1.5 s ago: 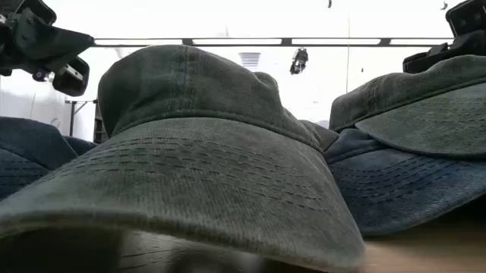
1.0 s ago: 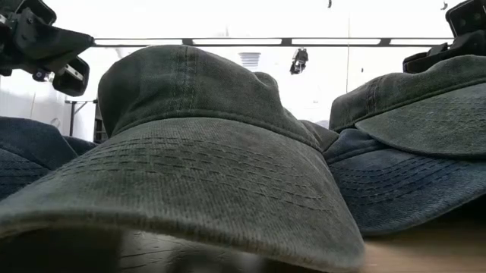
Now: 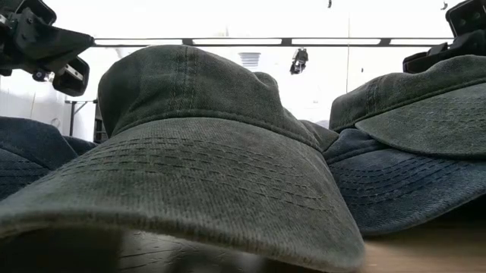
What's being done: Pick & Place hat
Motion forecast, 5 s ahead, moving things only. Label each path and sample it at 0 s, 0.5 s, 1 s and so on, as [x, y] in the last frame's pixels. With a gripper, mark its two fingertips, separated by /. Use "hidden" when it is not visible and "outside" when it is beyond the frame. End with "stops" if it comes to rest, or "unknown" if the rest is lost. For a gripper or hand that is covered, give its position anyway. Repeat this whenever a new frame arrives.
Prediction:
green baseball cap: [190, 158] [190, 158] [190, 158] [190, 158] [190, 158] [190, 158] [190, 158] [190, 158] [193, 157] [200, 154] [202, 153]
robot's right gripper: [407, 66]/[407, 66] [408, 36]/[407, 36] outside outside outside outside outside outside outside outside outside

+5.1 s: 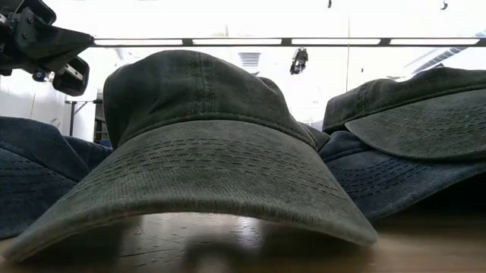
green baseball cap: [202, 153] [206, 152] [210, 151] stops

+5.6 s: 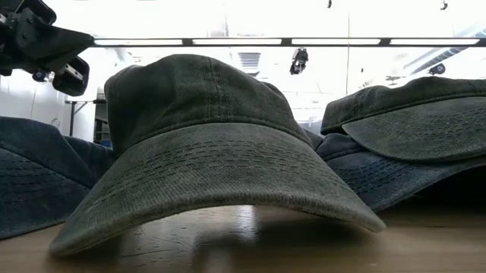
green baseball cap: [213, 150] [213, 150] [213, 150] [213, 150] [213, 150] [213, 150] [216, 150] [230, 150] stops
green baseball cap: [418, 118] [418, 118] [418, 118] [418, 119] [417, 121] [416, 120] [413, 113] [407, 86] [385, 53] [349, 13] [332, 1]
robot's left gripper: [89, 44]/[89, 44] [89, 44]/[89, 44] [89, 44]/[89, 44] [89, 44]/[89, 44] [89, 44]/[89, 44] [89, 44]/[89, 44] [89, 44]/[89, 44] [90, 34]/[90, 34] [91, 22]/[91, 22] [90, 6]/[90, 6] [106, 17]/[101, 7]
robot's right gripper: outside [467, 25]/[480, 35] [466, 65]/[476, 79] [458, 94]/[463, 109] [466, 89]/[463, 108] [465, 94]/[464, 97] [439, 51]/[439, 51] outside outside outside outside

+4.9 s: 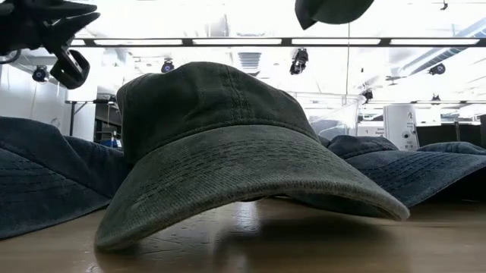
green baseball cap: [336, 2] [316, 1] [310, 1] hidden hidden hidden hidden hidden hidden hidden hidden
robot's left gripper: [101, 16]/[100, 13] [135, 22]/outside outside outside outside outside outside outside outside outside outside

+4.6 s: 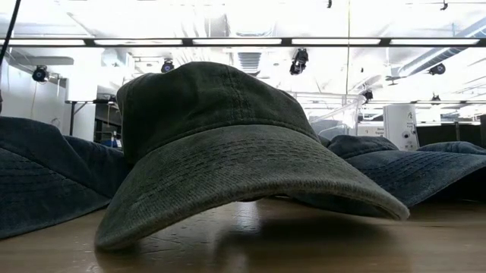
green baseball cap: hidden hidden hidden hidden hidden [263, 0] [263, 0] [264, 1] [269, 5] [276, 12] [298, 46]
robot's right gripper: outside outside outside outside outside outside outside outside outside outside [314, 19]/[314, 19]

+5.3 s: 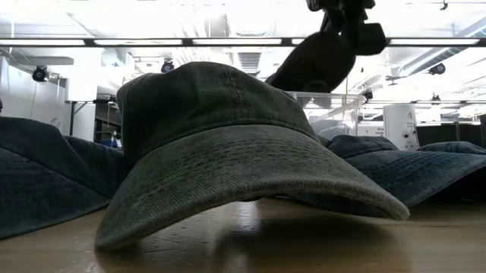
green baseball cap: [309, 73] [313, 89] [310, 101] [291, 87] [286, 86] [290, 91] [286, 68] [286, 30] [276, 6] hidden hidden
clear plastic bin: [281, 135] [281, 135] [277, 135] [264, 135] [257, 135] stops
robot's right gripper: [321, 39]/[321, 39] [315, 58]/[315, 58] [309, 75]/[309, 75] [293, 53]/[293, 52] [293, 53]/[293, 53] [296, 64]/[296, 64] [296, 30]/[296, 29] outside outside outside outside

